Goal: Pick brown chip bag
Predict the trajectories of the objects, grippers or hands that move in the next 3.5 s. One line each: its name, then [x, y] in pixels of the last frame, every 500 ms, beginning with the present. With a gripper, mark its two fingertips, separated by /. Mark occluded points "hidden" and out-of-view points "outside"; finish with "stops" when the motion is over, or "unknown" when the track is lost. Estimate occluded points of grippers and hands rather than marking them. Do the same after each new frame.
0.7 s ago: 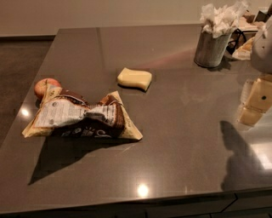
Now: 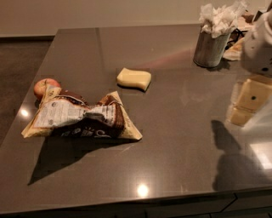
brown chip bag: [81, 117] [81, 117] [81, 117] [81, 117] [80, 118] [81, 114] [89, 101] [96, 88]
robot gripper: [233, 128]/[224, 57] [182, 125]/[176, 62] [143, 127]/[143, 72] [120, 140]/[120, 89] [106, 140]/[106, 105] [103, 130]/[103, 111] [109, 115]/[108, 97] [116, 99]/[114, 84]

